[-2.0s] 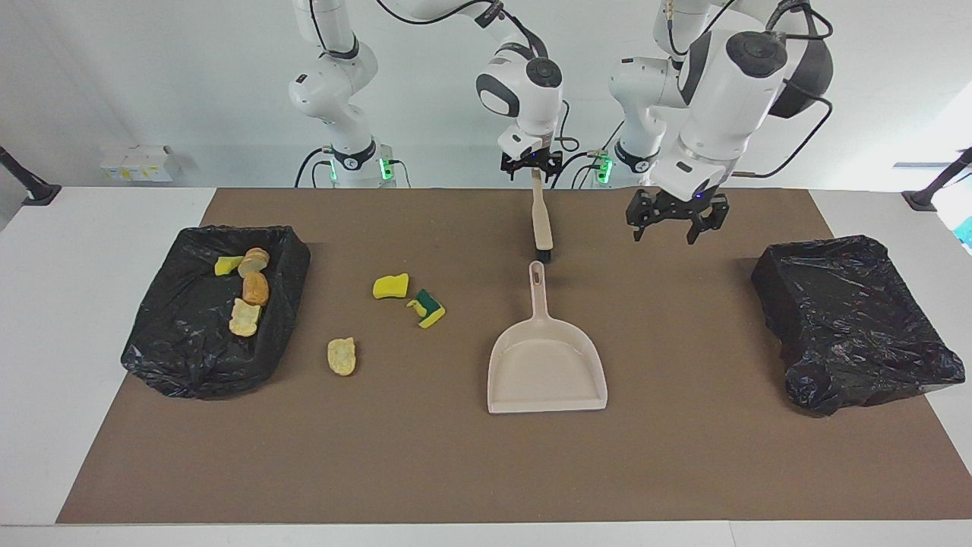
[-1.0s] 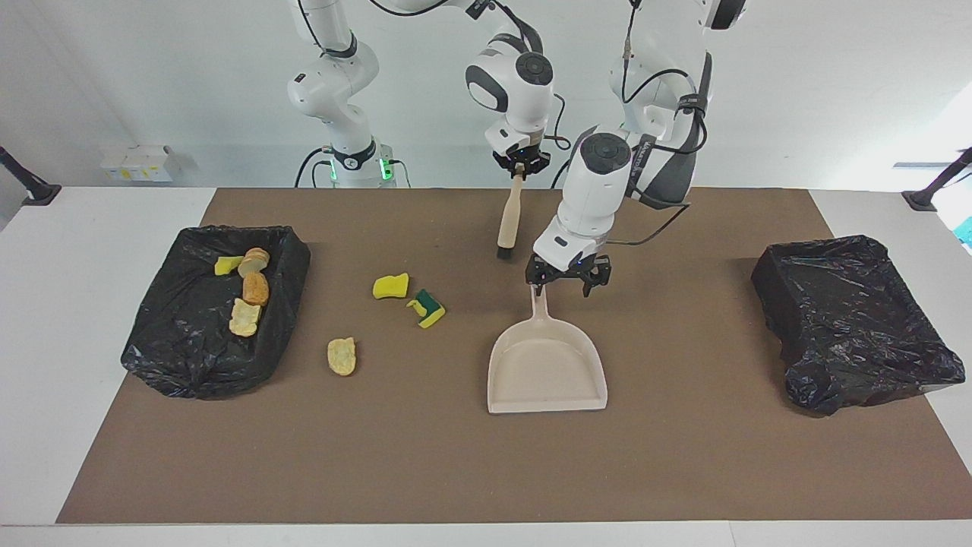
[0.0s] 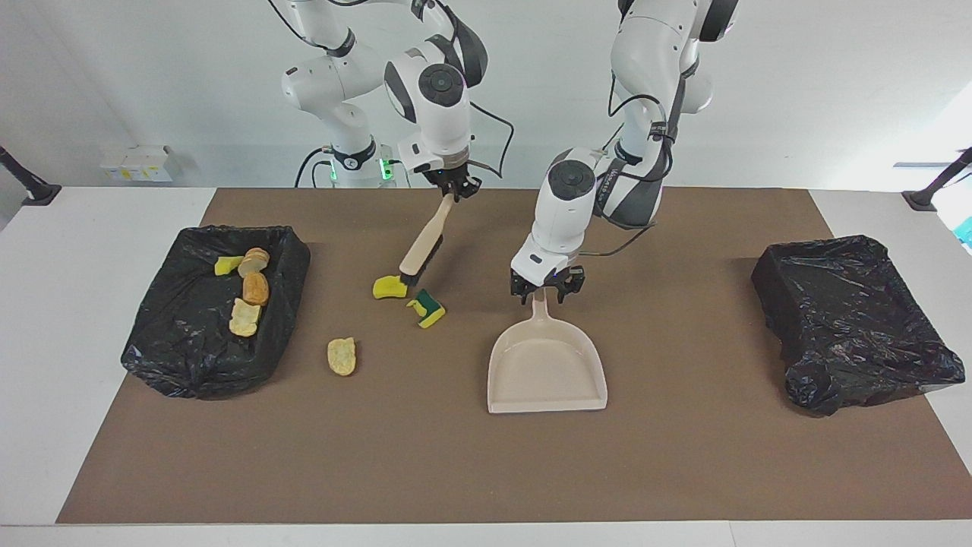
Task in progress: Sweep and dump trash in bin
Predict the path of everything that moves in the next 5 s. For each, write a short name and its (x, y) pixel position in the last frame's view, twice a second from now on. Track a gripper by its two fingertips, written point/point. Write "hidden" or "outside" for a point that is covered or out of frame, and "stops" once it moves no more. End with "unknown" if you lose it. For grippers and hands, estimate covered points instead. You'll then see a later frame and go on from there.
beige hand brush: (425, 243) (368, 283) (332, 311) (341, 325) (354, 331) (383, 314) (313, 335) (339, 333) (390, 317) (408, 307) (367, 301)
beige dustpan: (545, 360) (550, 363) (560, 365) (587, 351) (603, 337) (616, 325) (604, 316) (602, 316) (588, 313) stops
pale bread piece: (342, 356) (342, 356) (342, 356) (339, 357) (340, 359) (333, 358) (341, 356) (362, 350) (413, 332) (431, 327) (430, 327)
robot's left gripper: (522, 302)/(558, 300) (533, 304)/(547, 303) (570, 302)/(584, 305) (624, 290)/(637, 297) (663, 279)/(675, 289) (663, 280)/(672, 291) (656, 280)/(664, 292) (654, 282)/(661, 293) (641, 281)/(647, 293) stops
robot's right gripper: (449, 194)/(460, 198) (384, 223)/(396, 226) (330, 266)/(342, 267) (321, 287)/(333, 287) (378, 266)/(389, 264) (326, 268)/(339, 268) (298, 286)/(311, 285) (322, 282)/(334, 280) (367, 270)/(378, 267) (385, 259)/(396, 256) (366, 249)/(378, 250)

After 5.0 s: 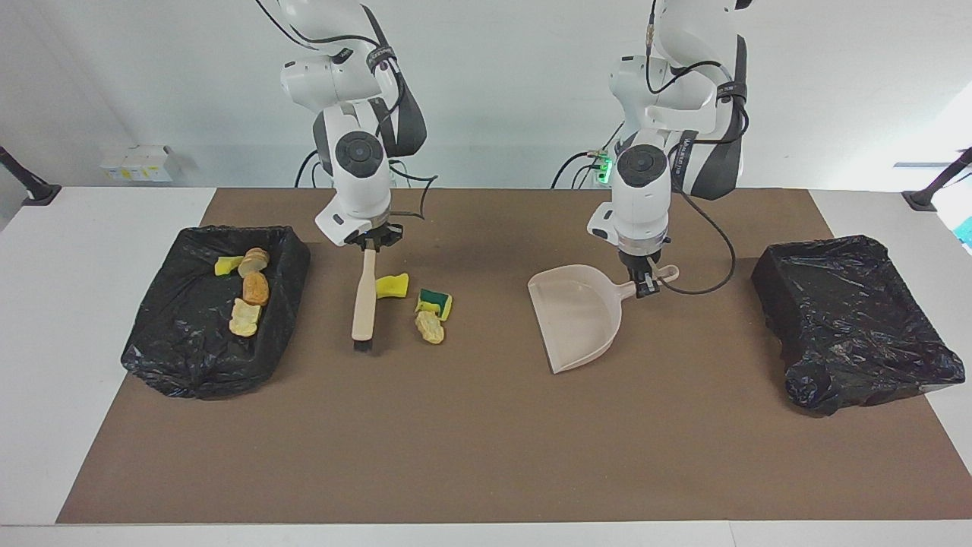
beige hand brush: (364, 301) (366, 290) (383, 281) (417, 296) (471, 288) (488, 283) (517, 273) (472, 273) (462, 301) (491, 298) (548, 267)
yellow sponge: (390, 286) (390, 282) (405, 277) (441, 279) (491, 271) (506, 266) (530, 253) stops
green and yellow sponge: (434, 304) (434, 304) (442, 304) (462, 303) (500, 304) (515, 301) (567, 294) (572, 295) (577, 296) (577, 296) (592, 299)
pale bread piece: (430, 327) (428, 327) (429, 329) (439, 331) (480, 339) (490, 339) (489, 334) (489, 334) (492, 333) (523, 328) (604, 323)
robot's right gripper: (366, 249)/(378, 249) (368, 230)/(379, 231) (381, 232)/(392, 233) (415, 245)/(426, 245) (473, 241)/(485, 242) (511, 225)/(522, 225) (535, 219)/(546, 218) (458, 222)/(470, 222) (444, 250)/(455, 249) (504, 236)/(515, 233) (522, 224)/(533, 221)

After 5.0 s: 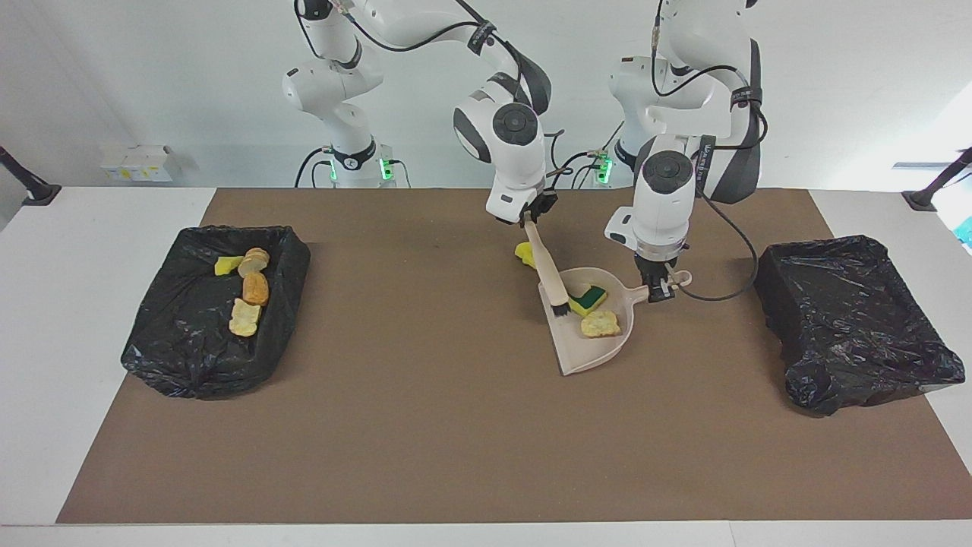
beige hand brush: (548, 272) (545, 221) (534, 230) (517, 253) (505, 271) (468, 283) (480, 289) (536, 268) (535, 270) (479, 262) (497, 235)
beige dustpan: (592, 316) (632, 308) (634, 293) (631, 286) (620, 289) (607, 298) (587, 303) (583, 304) (582, 305) (599, 310) (643, 316)
yellow sponge: (532, 254) (532, 254) (524, 261) (505, 282) (489, 301) (489, 305) (506, 299) (556, 283) (556, 286) (573, 289) (617, 293)
green and yellow sponge: (588, 299) (627, 293) (629, 278) (625, 272) (614, 275) (598, 281) (579, 287) (585, 290) (585, 292) (601, 299) (645, 305)
pale bread piece: (600, 324) (638, 321) (639, 305) (636, 297) (627, 299) (615, 305) (598, 309) (594, 311) (594, 314) (604, 322) (648, 329)
robot's left gripper: (647, 289)/(652, 300) (687, 291)/(691, 303) (699, 272)/(703, 284) (686, 264)/(691, 275) (664, 264)/(671, 275) (647, 267)/(654, 277) (638, 271)/(645, 281) (634, 274)/(641, 284) (637, 282)/(643, 292) (656, 293)/(660, 304) (703, 303)/(707, 316)
robot's right gripper: (524, 226)/(535, 223) (514, 181)/(524, 176) (517, 178)/(526, 174) (497, 217)/(507, 215) (486, 224)/(497, 222) (429, 244)/(441, 243) (459, 246)/(470, 244) (515, 230)/(525, 226) (502, 237)/(512, 234) (467, 214)/(478, 212) (485, 191)/(495, 191)

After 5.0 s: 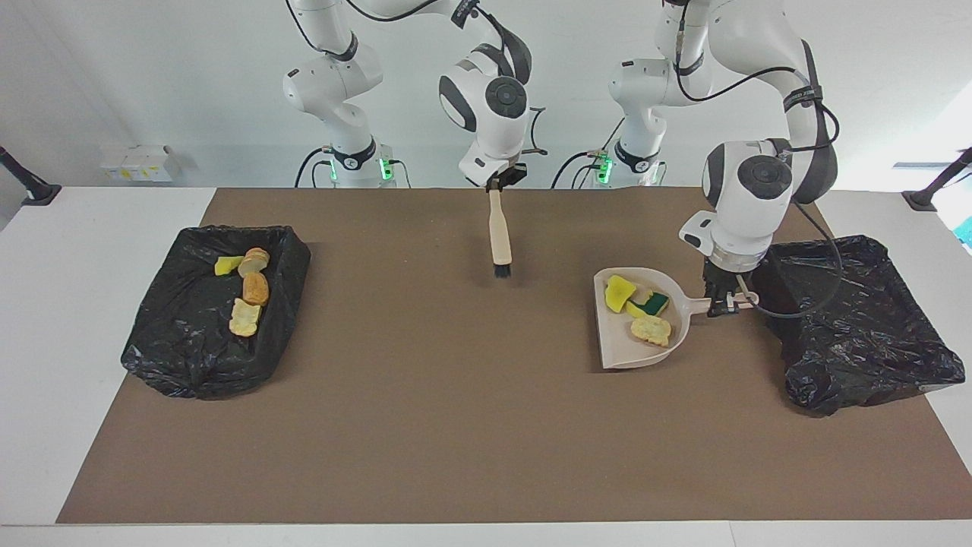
beige dustpan: (646, 316) (689, 308) (796, 292) (860, 289) (892, 282) (926, 286) (931, 287) (934, 287) (955, 288) (953, 285) (943, 286)
yellow sponge: (620, 293) (661, 284) (757, 269) (815, 268) (844, 262) (877, 268) (884, 270) (888, 271) (906, 277) (890, 281) (853, 291)
green and yellow sponge: (647, 305) (691, 298) (792, 281) (853, 277) (883, 268) (918, 269) (927, 269) (931, 269) (950, 272) (932, 286) (885, 314)
pale bread piece: (650, 330) (694, 324) (807, 307) (879, 302) (911, 292) (935, 298) (884, 318) (864, 323) (817, 327) stops
robot's left gripper: (705, 303)/(709, 315) (776, 291)/(781, 304) (869, 273)/(878, 286) (936, 258)/(949, 270) outside outside outside outside outside outside outside
robot's right gripper: (487, 190)/(497, 190) (497, 195)/(507, 195) (488, 199)/(521, 198) (460, 214)/(502, 209) (380, 244)/(428, 232) (299, 248)/(353, 240) (226, 245)/(284, 238) (212, 228)/(269, 224) (218, 195)/(274, 195) stops

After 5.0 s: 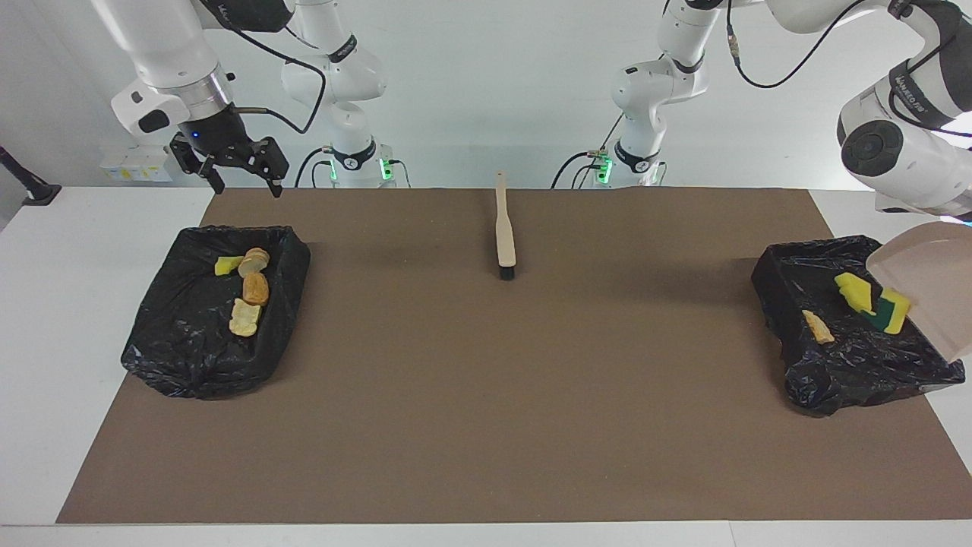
beige dustpan: (943, 286) (939, 287) (939, 283) (846, 304) (792, 315) (684, 335) (589, 355) (558, 366) (532, 384) (527, 395) (527, 400)
green and yellow sponge: (889, 311) (855, 336) stops
robot's left gripper: outside outside outside (910, 250)/(926, 261) (815, 276)/(826, 287) (703, 294)/(713, 305) (611, 302)/(624, 310) (559, 302)/(574, 305) (519, 324)/(534, 324) (512, 334)/(526, 334) (508, 336)/(531, 335)

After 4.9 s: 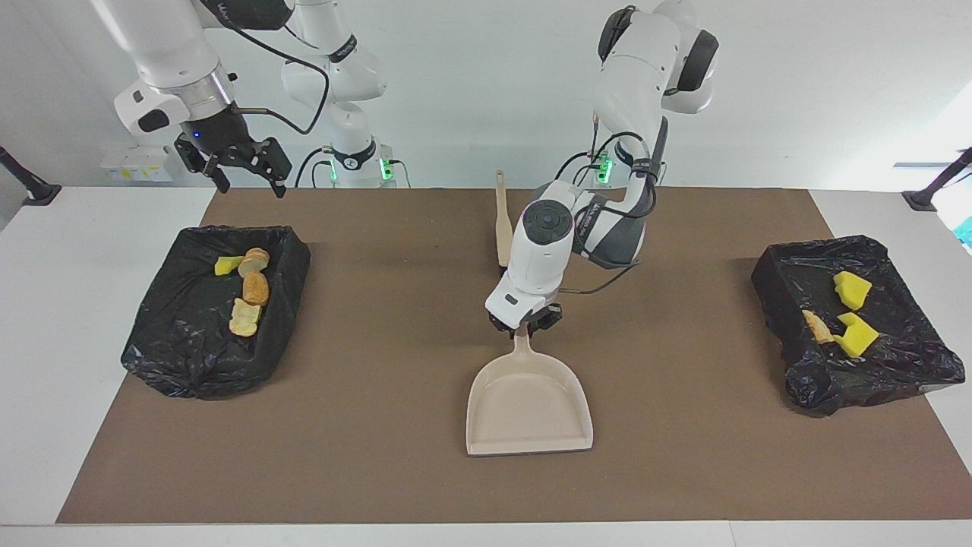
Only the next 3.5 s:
robot's left gripper: (511, 336)/(527, 335) (516, 327)/(561, 324) (617, 293)/(665, 287) (693, 211)/(744, 208) (713, 184)/(760, 178) (732, 198)/(781, 195) (752, 203)/(806, 200) (754, 197)/(808, 193)

